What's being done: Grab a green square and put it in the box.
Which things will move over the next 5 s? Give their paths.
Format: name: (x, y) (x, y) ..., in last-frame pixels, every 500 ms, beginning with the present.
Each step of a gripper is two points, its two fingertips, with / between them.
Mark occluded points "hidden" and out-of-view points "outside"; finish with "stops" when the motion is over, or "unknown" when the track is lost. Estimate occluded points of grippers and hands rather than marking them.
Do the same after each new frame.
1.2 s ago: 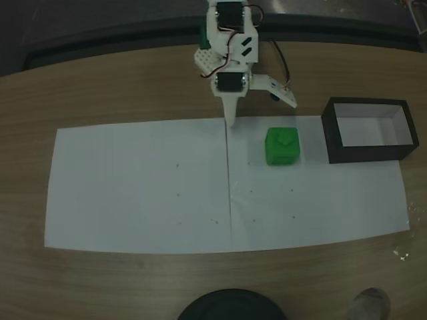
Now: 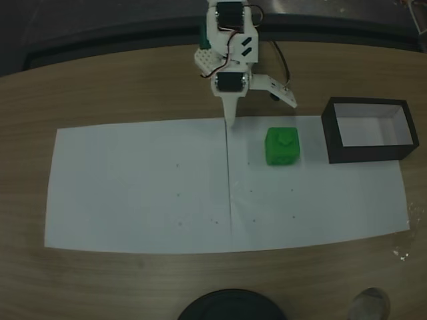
green cube: (282, 146) (282, 146) (282, 146) (282, 146) (282, 146) (282, 146) (282, 146) (281, 148) (279, 148) (287, 155) (301, 165)
white robot gripper: (230, 124)/(231, 127) (230, 124)/(231, 127) (230, 124)/(231, 127) (230, 124)/(231, 127) (243, 119)/(248, 122) (271, 111)/(283, 119) (272, 122)/(285, 150) (276, 130)/(297, 159) (278, 134)/(295, 161) (287, 141)/(304, 167) (301, 150)/(319, 177)

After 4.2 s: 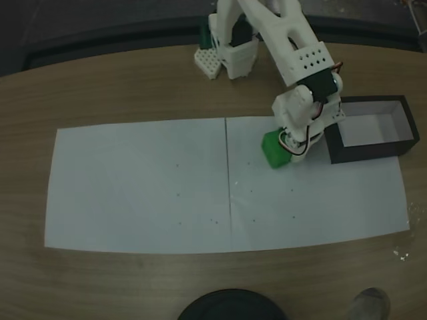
green cube: (279, 149) (293, 159) (307, 169) (331, 156) (349, 100) (369, 77) (383, 84) (371, 111) (368, 119) stops
black open box: (370, 129) (367, 125) (365, 121) stops
white robot gripper: (279, 135)/(294, 161) (293, 144)/(310, 171) (307, 153)/(326, 181) (326, 142)/(351, 168) (337, 91)/(367, 107) (357, 72)/(385, 79) (370, 82)/(398, 86) (370, 90)/(397, 97) (284, 80)/(292, 84) (231, 72)/(232, 75) (214, 89)/(213, 92)

